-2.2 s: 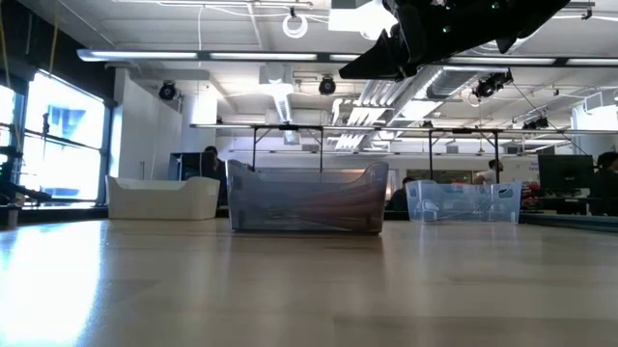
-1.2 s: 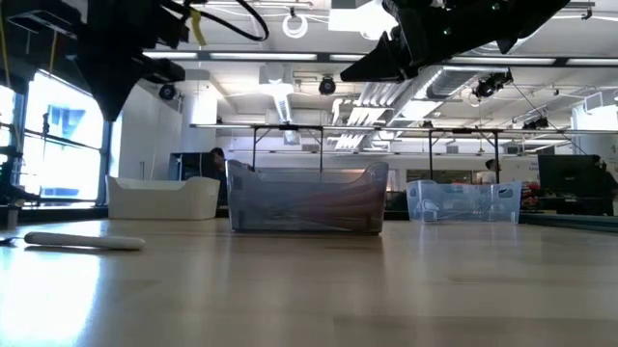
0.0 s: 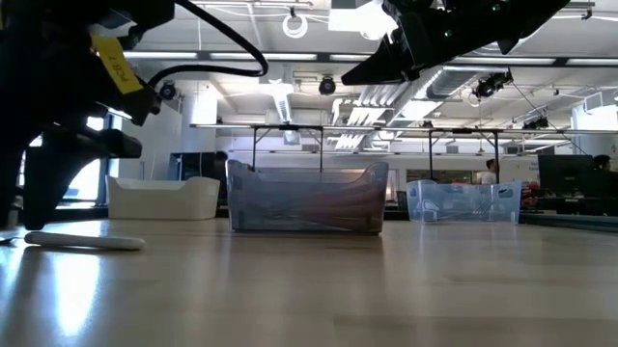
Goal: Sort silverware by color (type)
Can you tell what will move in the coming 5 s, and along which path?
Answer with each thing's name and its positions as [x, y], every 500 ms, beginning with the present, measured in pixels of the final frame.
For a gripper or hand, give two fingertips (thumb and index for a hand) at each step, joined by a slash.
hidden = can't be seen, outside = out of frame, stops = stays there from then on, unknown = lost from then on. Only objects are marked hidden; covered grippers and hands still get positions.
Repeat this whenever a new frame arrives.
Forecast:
white-handled fork: [66, 241] [69, 241] [97, 207] [130, 174] [156, 156] [165, 156] [165, 168] [164, 179] hidden hidden hidden
robot's left gripper: [26, 233]/outside [23, 254]/[8, 256] [48, 217]/[47, 217] [125, 158]/[124, 158] [162, 138]/[162, 138] [157, 152]/[157, 152] [181, 146]/[181, 146] [160, 174]/[160, 174] [153, 194]/[153, 194] [161, 189]/[160, 189] [193, 156]/[192, 157]

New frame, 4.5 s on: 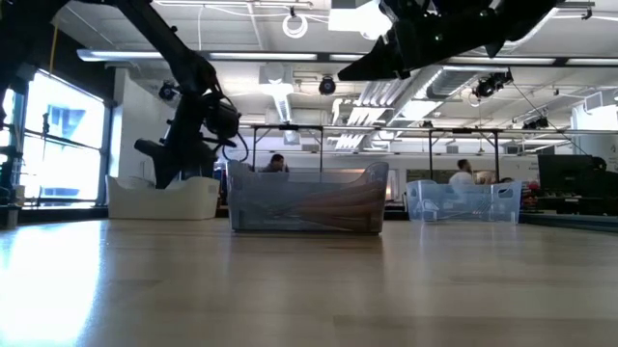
human hand: outside outside outside outside outside outside outside [504, 96]/[473, 93] [498, 208]/[459, 221] [583, 239]/[555, 247] outside
robot's left gripper: [161, 189]/[160, 189] [193, 156]/[192, 157] [234, 130]/[234, 130] [219, 111]/[219, 111] [215, 114]/[215, 114] [214, 115]/[214, 115] [214, 114]/[214, 114] [216, 116]/[216, 116] stops
robot's right gripper: [338, 77]/[338, 77] [342, 87]/[342, 87] [324, 112]/[324, 112] [295, 157]/[296, 157] [299, 200]/[310, 201] [300, 211]/[311, 212] [293, 183]/[294, 183] [300, 191]/[300, 191] [298, 210]/[298, 210] [314, 219]/[314, 219] [344, 219]/[344, 219]

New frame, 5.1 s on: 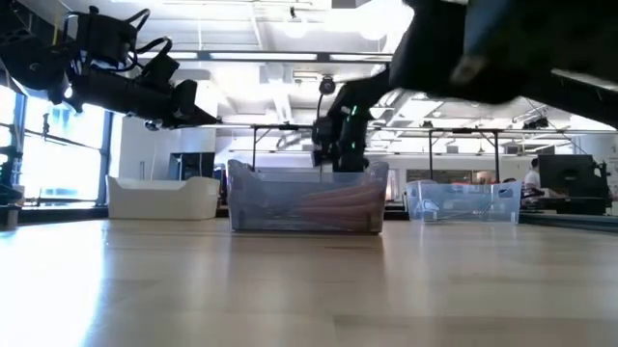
robot's right gripper: [343, 210]/[343, 210] [342, 194]/[343, 195] [331, 200]/[343, 200] [334, 220]/[345, 220] [341, 219]/[349, 220] [355, 218]/[361, 219] [353, 205]/[351, 205] [348, 205]/[345, 204] [367, 192]/[364, 191] [356, 195]/[351, 193] [355, 219]/[348, 216]

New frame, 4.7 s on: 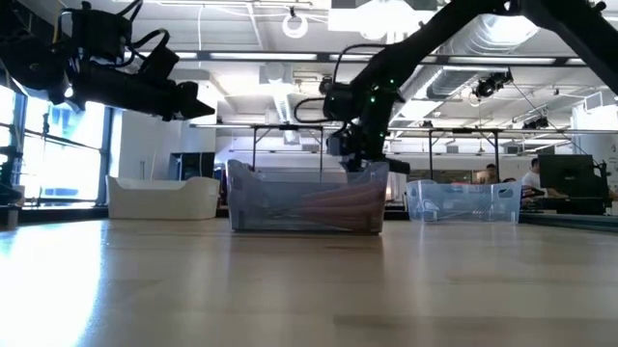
metal utensil: hidden hidden [365, 219] [363, 210] [365, 177] [404, 165] [455, 178] [460, 195] [470, 210] [473, 214] [473, 214]
robot's left gripper: [216, 111]/[216, 111] [216, 111]/[216, 111] [216, 112]/[216, 112] [216, 112]/[216, 112] [216, 112]/[216, 112] [216, 116]/[216, 116] [216, 115]/[216, 115] [217, 111]/[217, 111] [219, 111]/[219, 111] [226, 93]/[226, 93] [236, 68]/[236, 68]
robot's right gripper: [356, 202]/[351, 200] [355, 224]/[349, 221] [364, 227]/[362, 226] [369, 223]/[368, 223] [350, 181]/[350, 181] [404, 152]/[404, 152] [460, 178]/[460, 178] [459, 196]/[459, 196] [453, 180]/[452, 178] [417, 150]/[418, 150] [517, 129]/[519, 130]

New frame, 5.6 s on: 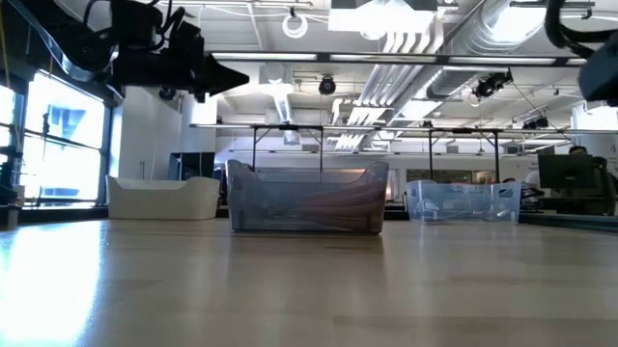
white-handled fork: hidden hidden hidden [572, 197] [431, 147] [297, 127] [223, 172] [195, 197] [191, 208] [194, 215] [196, 221]
robot's left gripper: [250, 79]/[250, 79] [250, 85]/[250, 85] [250, 91]/[250, 91] [240, 102]/[240, 102] [209, 97]/[209, 97] [199, 100]/[199, 100] [189, 107]/[189, 107] [189, 113]/[189, 113] [189, 115]/[189, 115] [188, 120]/[188, 120] [189, 135]/[189, 135]
robot's right gripper: outside outside outside outside [399, 119]/[399, 119] [283, 108]/[283, 108] [222, 156]/[222, 156] [194, 175]/[194, 175] [191, 200]/[194, 202] [203, 157]/[208, 161] [284, 161]/[284, 161]

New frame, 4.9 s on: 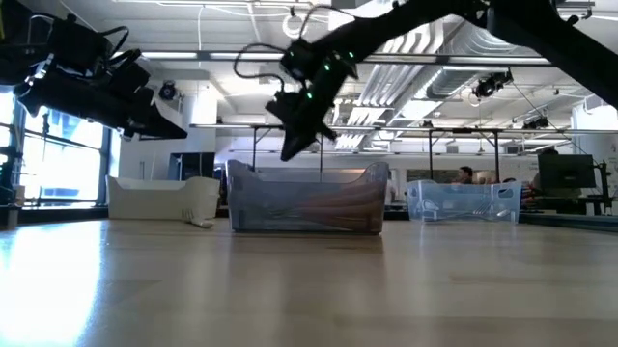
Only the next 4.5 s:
white-handled fork: [196, 221] [196, 221] [196, 221] [196, 221] [196, 221] [197, 221] [196, 213] [191, 187] [181, 154] [167, 159]
robot's left gripper: [188, 134]/[188, 134] [206, 133]/[206, 133] [210, 152]/[210, 152] [201, 183]/[198, 183] [208, 202]/[189, 204] [197, 224]/[184, 225] [190, 225]/[188, 225] [185, 193]/[185, 193] [176, 154]/[176, 154] [158, 158]/[158, 158]
robot's right gripper: [281, 157]/[281, 157] [323, 138]/[323, 138] [365, 128]/[365, 128] [359, 126]/[359, 126] [357, 119]/[357, 119] stops

